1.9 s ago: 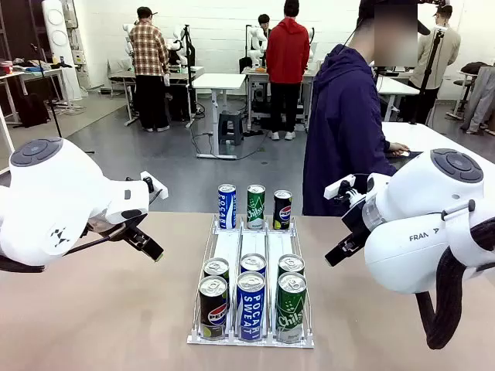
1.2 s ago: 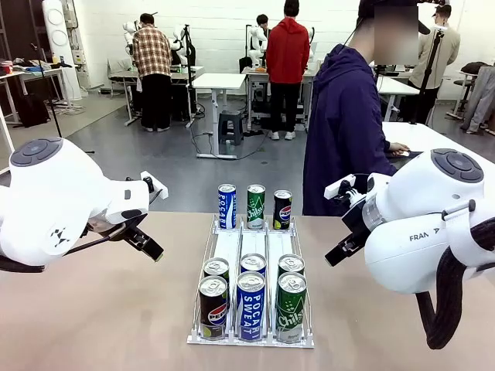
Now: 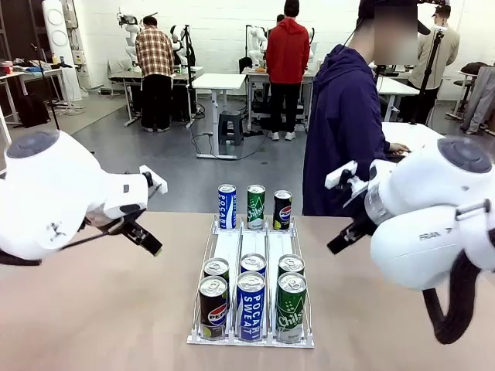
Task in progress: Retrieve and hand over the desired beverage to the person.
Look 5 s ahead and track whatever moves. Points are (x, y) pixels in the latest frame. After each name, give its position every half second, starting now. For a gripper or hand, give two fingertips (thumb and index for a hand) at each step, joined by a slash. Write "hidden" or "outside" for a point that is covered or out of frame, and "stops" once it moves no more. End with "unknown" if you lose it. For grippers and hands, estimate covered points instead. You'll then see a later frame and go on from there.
black serving tray: (427, 166) (427, 166) (427, 166) (425, 163) (422, 158) (417, 155) (405, 156) (379, 158) (319, 155) (275, 150) (265, 153)
hand on the left: outside outside (448, 184)/(444, 189) (443, 178)/(439, 184) (438, 172)/(433, 177) (425, 165)/(421, 171) (383, 159)/(385, 166) (330, 151)/(333, 158) (264, 142)/(265, 151) (224, 134)/(220, 147) (212, 136)/(206, 150)
hand on the right: (403, 151)/(410, 151) (402, 150)/(408, 150) (400, 149)/(406, 149) (395, 145)/(401, 145) (389, 140)/(395, 140) (387, 136)/(393, 137) (400, 138)/(407, 141) (401, 145)/(407, 148) (356, 148)/(364, 154) (325, 144)/(332, 155) (319, 144)/(326, 156)
robot's left gripper: (158, 254)/(134, 236) (138, 164)/(109, 145) (136, 145)/(106, 124) (121, 137)/(103, 133) (19, 88)/(15, 108) (3, 100)/outside (4, 104)/outside (8, 110)/outside stops
robot's right gripper: (357, 235)/(331, 253) (414, 160)/(378, 186) (429, 142)/(390, 171) (429, 157)/(402, 177) outside outside stops

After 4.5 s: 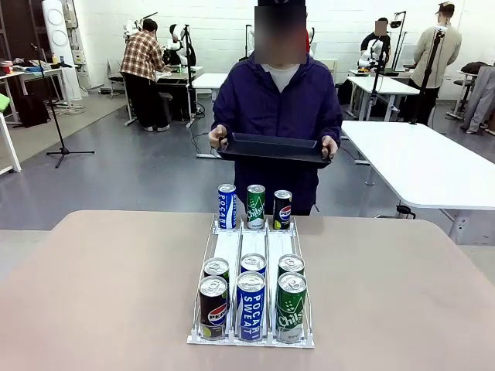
black serving tray: (275, 150) (265, 153) (255, 156) (247, 159) (247, 159) (252, 155) (259, 153) (261, 159) stops
blue Pocari Sweat can: (227, 206) (227, 206) (227, 206) (227, 206) (227, 206) (227, 206) (227, 206) (227, 206) (227, 206) (228, 176) (229, 149)
hand on the left: (224, 134)/(220, 147) (212, 136)/(206, 150) (199, 139)/(191, 153) (187, 142)/(179, 157) (186, 142)/(179, 158) (193, 140)/(186, 154) (203, 140)/(196, 152) (216, 149)/(201, 157) (238, 189)/(218, 193) (239, 157)/(218, 161) (241, 128)/(217, 133)
hand on the right: (325, 144)/(332, 155) (319, 144)/(326, 156) (313, 145)/(321, 157) (308, 146)/(316, 158) (305, 145)/(314, 158) (308, 142)/(317, 157) (309, 145)/(321, 158) (310, 152)/(321, 163) stops

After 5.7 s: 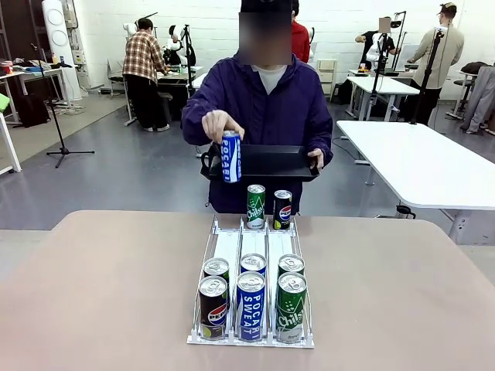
black serving tray: (260, 163) (260, 163) (261, 163) (258, 164) (251, 168) (251, 169) (255, 165) (260, 162) (262, 160) stops
blue Pocari Sweat can: (231, 156) (229, 193) (227, 206) (227, 206) (227, 206) (227, 206) (227, 206) (227, 206) (227, 206) hidden hidden
hand on the left: (242, 135)/(219, 141) (241, 175)/(219, 180) (240, 182)/(214, 192) (202, 153)/(194, 168) (197, 154)/(191, 168) (195, 157)/(189, 172) outside outside outside outside outside
hand on the right: (309, 155)/(320, 166) (309, 155)/(320, 166) (310, 155)/(321, 167) (308, 157)/(319, 168) (301, 161)/(312, 172) (301, 162)/(312, 174) (304, 158)/(314, 169) (308, 155)/(318, 165) (310, 153)/(319, 163) stops
robot's left gripper: (5, 108)/outside (5, 108)/outside (5, 108)/outside (5, 108)/outside (7, 108)/outside (126, 153)/(93, 159) (217, 210)/(169, 210) (230, 217)/(182, 218) (231, 218)/(183, 219) (259, 260)/(209, 258) (265, 277)/(218, 270)

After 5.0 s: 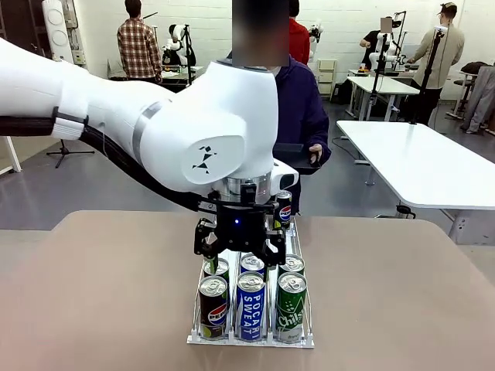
blue Pocari Sweat can: (251, 306) (251, 306) (251, 306) (251, 306) (251, 306) (251, 306) (251, 306) (250, 306) (250, 306) (249, 295) (246, 248)
robot's left gripper: (265, 277)/(218, 270) (273, 279)/(226, 274) (272, 281)/(226, 279) (274, 283)/(228, 281) (274, 285)/(228, 283) (273, 287)/(227, 284) (272, 287)/(226, 284) (257, 290)/(243, 289) (264, 290)/(237, 288) (264, 290)/(237, 287) (255, 217)/(220, 215)

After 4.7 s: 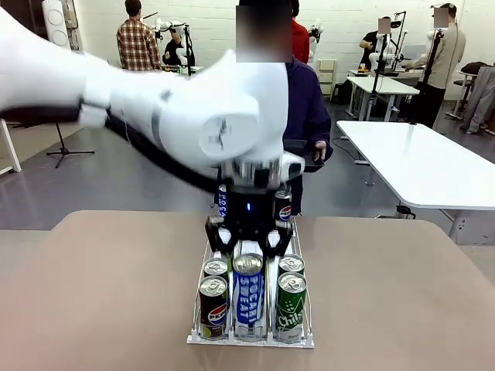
black serving tray: (263, 155) (257, 155) (251, 159) (247, 181) (245, 191) (245, 192) (246, 192) (248, 192) stops
blue Pocari Sweat can: (248, 289) (245, 220) (243, 165) (244, 167) (244, 167) (244, 167) (230, 160) (212, 151) (194, 141) (197, 143) (199, 148)
blue Pocari Sweat can: (252, 287) (252, 297) (251, 306) stops
hand on the left: outside outside (195, 144)/(183, 155) (183, 165)/(170, 177) (176, 174)/(164, 187) (176, 177)/(163, 189) (177, 176)/(164, 188) (180, 174)/(167, 187) (182, 172)/(169, 186) (178, 170)/(169, 186) (177, 169)/(169, 185)
hand on the right: (316, 145)/(323, 158) (313, 141)/(322, 155) (312, 142)/(322, 157) (314, 159)/(325, 175) (312, 162)/(324, 181) (311, 162)/(324, 181) (313, 164)/(326, 182) (315, 166)/(329, 183) stops
robot's left gripper: (263, 276)/(234, 273) (253, 177)/(217, 176) (259, 139)/(224, 140) (261, 141)/(226, 141) (261, 140)/(226, 141) (261, 140)/(226, 141) (261, 140)/(226, 141) (242, 139)/(210, 140) (207, 121)/(180, 122) (211, 123)/(184, 124) (212, 129)/(186, 130)

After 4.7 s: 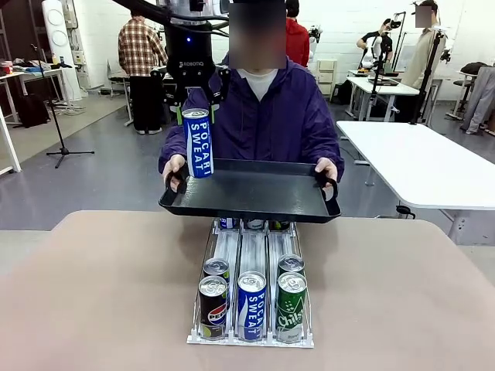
black serving tray: (250, 192) (250, 190) (250, 189) (250, 188) (250, 189) (248, 183) (245, 164) (240, 151) (241, 154) (247, 158) (253, 162)
blue Pocari Sweat can: (198, 143) (199, 151) (201, 160) (202, 166) (201, 168) (201, 163) (201, 143) (202, 132) (206, 138) (213, 142) (220, 147)
hand on the left: (177, 169)/(169, 185) (177, 168)/(169, 184) (178, 167)/(169, 183) (178, 167)/(169, 182) (178, 168)/(170, 183) (178, 163)/(170, 177) (180, 145)/(171, 157) (184, 135)/(174, 148) (190, 141)/(181, 153) (198, 147)/(188, 156) (206, 153)/(196, 159)
hand on the right: (317, 169)/(332, 184) (317, 168)/(331, 182) (317, 167)/(331, 181) (317, 166)/(331, 180) (316, 168)/(330, 181) (314, 164)/(327, 177) (308, 149)/(321, 163) (299, 139)/(311, 155) (299, 144)/(308, 158) (304, 151)/(313, 164) (310, 159)/(317, 170)
robot's left gripper: (211, 123)/(184, 124) (213, 132)/(188, 133) (213, 140)/(190, 140) (214, 149)/(191, 149) (217, 146)/(185, 145) (220, 141)/(182, 140) (211, 124)/(170, 119) (188, 130)/(143, 125) (183, 134)/(138, 130) (186, 133)/(140, 129) (183, 130)/(139, 127)

